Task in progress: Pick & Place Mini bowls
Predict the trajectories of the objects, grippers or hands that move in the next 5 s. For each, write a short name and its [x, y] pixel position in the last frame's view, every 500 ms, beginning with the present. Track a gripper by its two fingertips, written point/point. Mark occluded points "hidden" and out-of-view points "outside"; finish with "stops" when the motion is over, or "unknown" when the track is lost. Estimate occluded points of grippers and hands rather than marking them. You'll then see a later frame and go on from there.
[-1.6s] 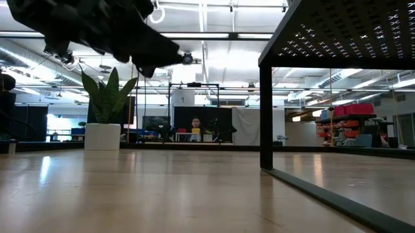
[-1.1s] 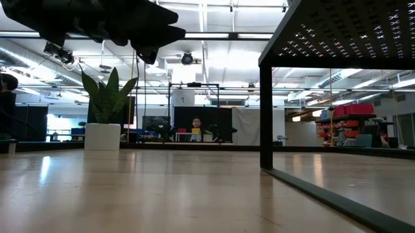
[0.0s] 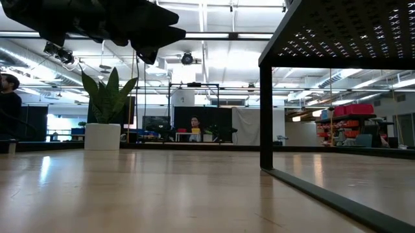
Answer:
robot's left gripper: [185, 34]/[178, 20] [185, 34]/[178, 20] [185, 34]/[178, 21] [185, 36]/[177, 22] [185, 36]/[177, 23] [185, 36]/[178, 23] [184, 41]/[177, 28] [184, 38]/[178, 24] [165, 35]/[162, 26] [153, 59]/[153, 56] [150, 75]/[151, 72]
robot's right gripper: outside outside outside outside outside outside outside outside outside [297, 1]/[297, 1] [303, 27]/[303, 27]

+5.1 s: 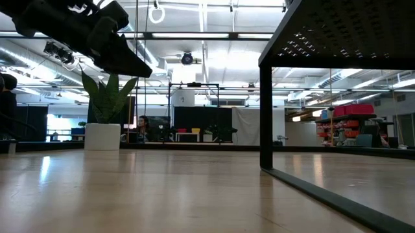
robot's left gripper: [150, 75]/[151, 72] [150, 75]/[151, 72] [150, 75]/[151, 72] [139, 64]/[140, 59] [113, 60]/[111, 53] [108, 65]/[107, 62] [107, 53]/[107, 53] [100, 47]/[100, 47] [103, 53]/[101, 52] stops
robot's right gripper: [306, 33]/[306, 33] [332, 41]/[332, 41] [338, 57]/[338, 57] [334, 61]/[334, 61] [334, 61]/[333, 62] [334, 61]/[333, 62] [334, 61]/[333, 62] [334, 61]/[333, 62] [334, 61]/[333, 62] [335, 54]/[334, 54] [335, 55]/[333, 56]

